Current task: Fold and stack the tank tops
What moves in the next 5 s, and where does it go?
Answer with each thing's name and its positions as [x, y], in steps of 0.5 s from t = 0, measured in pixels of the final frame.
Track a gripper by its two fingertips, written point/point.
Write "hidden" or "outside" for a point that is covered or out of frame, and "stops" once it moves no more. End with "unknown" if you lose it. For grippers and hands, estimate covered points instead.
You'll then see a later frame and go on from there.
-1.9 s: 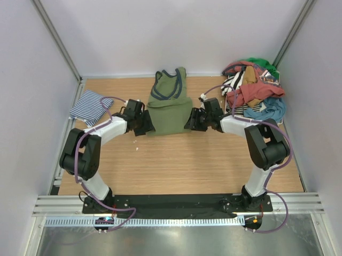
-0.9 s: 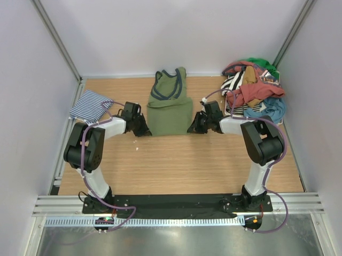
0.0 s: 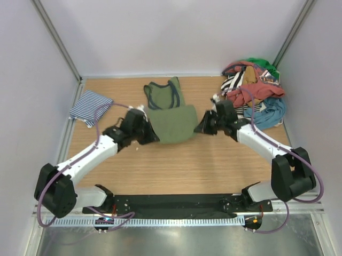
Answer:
olive green printed tank top: [170, 114] [170, 139] [173, 151] [175, 153] [171, 145] [170, 140] [167, 138] [164, 138] [160, 138] [160, 138] [167, 142]
robot's left gripper: [158, 139]/[159, 139] [160, 175]/[160, 175] [175, 190]/[175, 190] [183, 190]/[183, 190] [174, 167]/[174, 167] [157, 147]/[157, 147] [145, 138]/[145, 138] [132, 134]/[135, 131] [126, 139]/[136, 128] [133, 138]/[139, 132] [144, 122]/[153, 116]
robot's right gripper: [195, 131]/[195, 131] [199, 159]/[200, 159] [207, 161]/[208, 161] [213, 153]/[214, 153] [201, 130]/[201, 130] [186, 117]/[186, 117] [172, 110]/[173, 110] [159, 103]/[170, 105] [171, 109]/[185, 110] [179, 132]/[183, 133] [185, 147]/[193, 148]

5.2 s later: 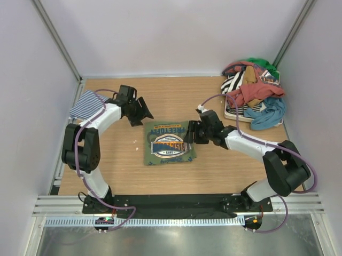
olive green printed tank top: [169, 143] [169, 143] [169, 143] [170, 138] [170, 138] [170, 138] [170, 138] [170, 138] [172, 138] [176, 134] [176, 134]
robot's left gripper: [143, 123]/[153, 117] [142, 123]/[150, 118] [148, 124]/[148, 124] [148, 117]/[148, 117] [144, 120]/[152, 116] [154, 143]/[159, 141] [155, 152]/[157, 151] [150, 147]/[155, 145] [152, 121]/[156, 119] [147, 124]/[153, 120] [136, 140]/[151, 133]
robot's right gripper: [185, 141]/[193, 141] [182, 125]/[191, 126] [185, 126]/[185, 126] [187, 118]/[187, 118] [187, 117]/[198, 119] [176, 144]/[177, 143] [181, 153]/[181, 153] [183, 144]/[184, 144] [173, 116]/[174, 116] [178, 115]/[183, 119] [191, 124]/[200, 128]

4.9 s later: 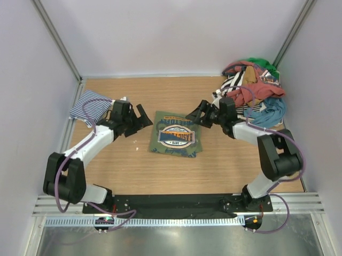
olive green printed tank top: [176, 134] [176, 134] [174, 134] [162, 132] [158, 131] stops
blue and white striped tank top: [91, 108] [91, 108] [91, 108] [91, 108] [91, 108] [91, 108] [91, 108] [92, 107] [94, 108] [108, 118] [115, 123]
robot's left gripper: [137, 131]/[152, 123] [142, 143]/[157, 138] [154, 137]/[161, 135] [130, 134]/[142, 126] [114, 114]/[128, 105] [98, 112]/[116, 109] [94, 107]/[109, 107] [99, 112]/[108, 113] [102, 113]/[102, 113] [120, 118]/[120, 118] [124, 121]/[124, 121]
robot's right gripper: [187, 118]/[194, 122] [199, 133]/[211, 137] [201, 129]/[213, 133] [201, 129]/[213, 133] [200, 130]/[212, 135] [199, 131]/[210, 135] [198, 132]/[209, 136] [198, 133]/[209, 137] [198, 133]/[209, 137] [197, 133]/[208, 137] [191, 135]/[201, 137]

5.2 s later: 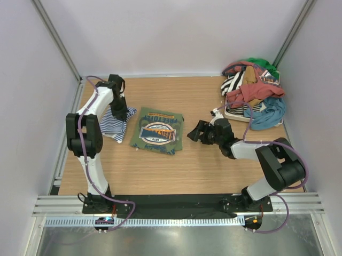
blue and white striped tank top: [116, 123] [126, 125] [134, 125] [139, 122] [142, 123] [151, 129] [154, 129] stops
robot's left gripper: [126, 121]/[126, 121] [130, 119]/[130, 119] [143, 120]/[143, 120] [142, 115]/[142, 115] [147, 115]/[147, 115] [168, 129]/[170, 128] [163, 127]/[181, 121] [151, 139]/[162, 137] [158, 133]/[163, 133] [165, 144]/[167, 144] [164, 137]/[181, 138]

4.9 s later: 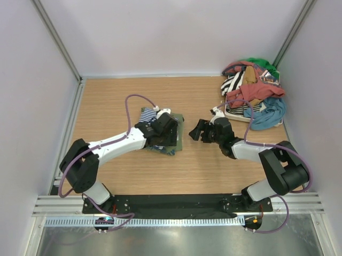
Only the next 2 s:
olive green printed tank top: [158, 131] [158, 131] [158, 131] [116, 128] [105, 128]
blue and white striped tank top: [156, 129] [155, 128] [154, 128] [112, 125] [102, 125]
robot's left gripper: [161, 141]/[174, 142] [166, 131]/[184, 134] [160, 132]/[175, 137] [110, 126]/[127, 123] [122, 133]/[141, 129]
robot's right gripper: [190, 133]/[201, 134] [205, 127]/[217, 130] [217, 126]/[230, 131] [216, 129]/[228, 134] [211, 128]/[226, 132]

